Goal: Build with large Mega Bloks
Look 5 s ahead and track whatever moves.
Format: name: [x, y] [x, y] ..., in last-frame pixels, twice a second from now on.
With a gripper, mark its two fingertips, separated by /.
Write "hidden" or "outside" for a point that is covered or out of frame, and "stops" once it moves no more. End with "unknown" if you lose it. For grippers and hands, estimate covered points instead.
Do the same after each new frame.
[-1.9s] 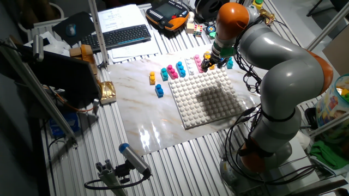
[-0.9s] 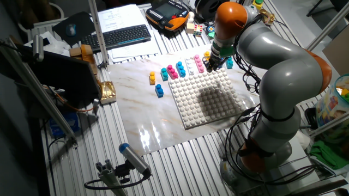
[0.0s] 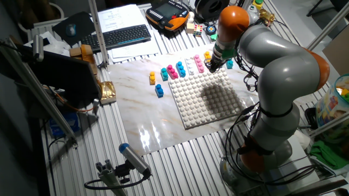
robot gripper: [212, 72]/[214, 72] [210, 74]/[213, 73] [208, 75]/[210, 74] [208, 75]/[210, 74] [214, 72]/[216, 71] [215, 72]/[217, 71] [215, 72]/[217, 71] [215, 71]/[217, 70] [218, 68]/[221, 68] [222, 67]/[224, 66] [225, 66]/[227, 65]

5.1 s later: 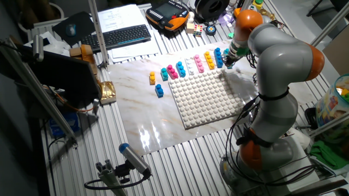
robot gripper: [226, 66]/[228, 65] [226, 65]/[228, 65] [226, 65]/[228, 64] [229, 62]/[231, 62] [229, 60]/[233, 60] [229, 59]/[235, 58] [227, 59]/[235, 58] stops

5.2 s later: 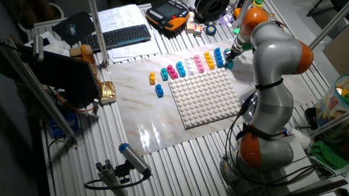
long teal block: [228, 59] [229, 58] [229, 58] [226, 63] [224, 67] [224, 67] [223, 68] [223, 70] [223, 73] stops
robot gripper: [226, 61]/[232, 59] [227, 60]/[232, 58] [227, 59]/[232, 58] [224, 64]/[230, 62] [222, 68]/[227, 66] [221, 69]/[227, 67] [221, 70]/[226, 69] [221, 72]/[227, 71] [221, 75]/[227, 73] stops

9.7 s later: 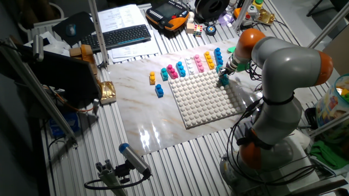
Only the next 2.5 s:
robot gripper: [219, 78]/[227, 76] [220, 75]/[227, 73] [220, 71]/[228, 69] [220, 68]/[228, 66] stops

